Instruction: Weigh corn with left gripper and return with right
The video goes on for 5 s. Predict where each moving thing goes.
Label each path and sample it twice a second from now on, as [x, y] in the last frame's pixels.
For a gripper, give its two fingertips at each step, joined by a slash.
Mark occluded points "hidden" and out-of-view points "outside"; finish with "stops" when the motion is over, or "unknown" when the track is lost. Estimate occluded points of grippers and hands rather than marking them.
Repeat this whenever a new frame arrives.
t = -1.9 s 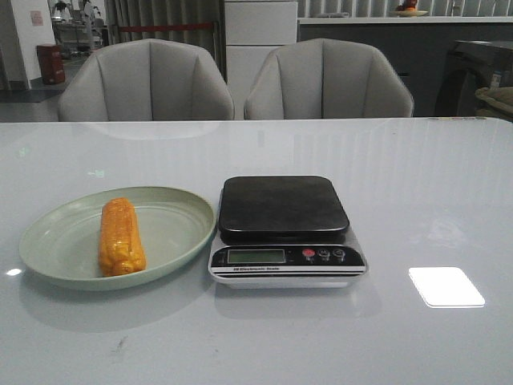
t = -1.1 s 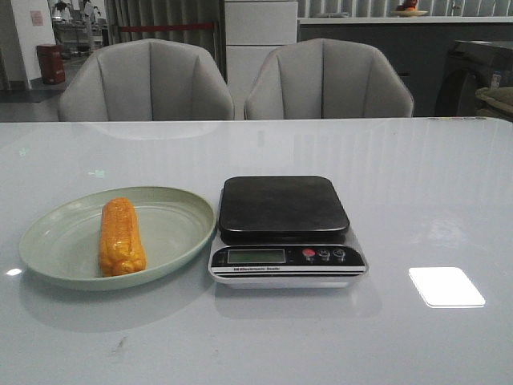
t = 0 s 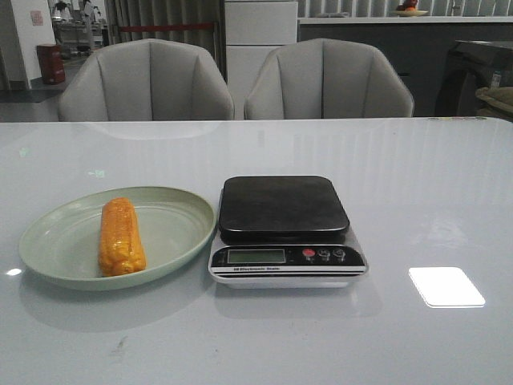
orange corn cob: [121, 237] [121, 237] [121, 237] [121, 237] [121, 237] [121, 237] [125, 241] [208, 197] [255, 180] [265, 190] [272, 197]
robot's left gripper: outside outside outside outside outside/[50, 145] [103, 213]/[155, 207] [129, 251]/[162, 249] [212, 175]/[238, 171] [276, 207]/[307, 199] [275, 203]/[320, 190] [240, 155]/[287, 148]

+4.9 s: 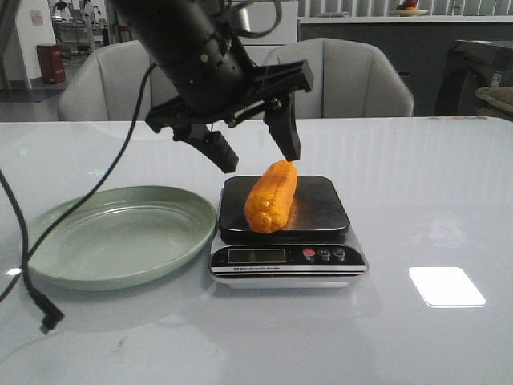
robot's left gripper: [257, 177]/[304, 168] [170, 108]/[222, 101] outside/[33, 31] outside stops
robot's right gripper: outside outside outside outside outside outside outside outside outside [507, 111]/outside [328, 99]/[399, 113]

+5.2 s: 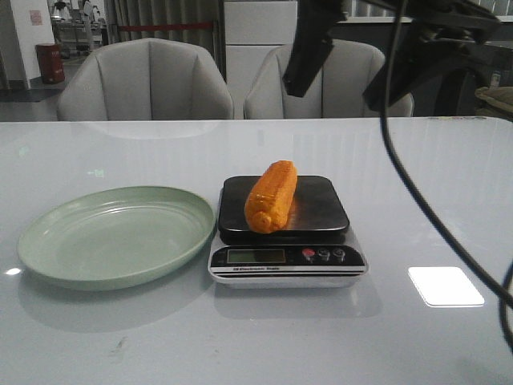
orange corn cob: [272, 197] [272, 197] [272, 197] [272, 198] [214, 206] [156, 214] [137, 235] stops
robot's right gripper: [300, 102]/[368, 116] [246, 160]/[310, 168] [244, 189]/[304, 198] [249, 220]/[292, 227] [175, 212]/[222, 222] [117, 205]/[163, 219] [102, 225]/[163, 244] [156, 163]/[222, 179] [373, 87]/[441, 87] [491, 44]/outside outside

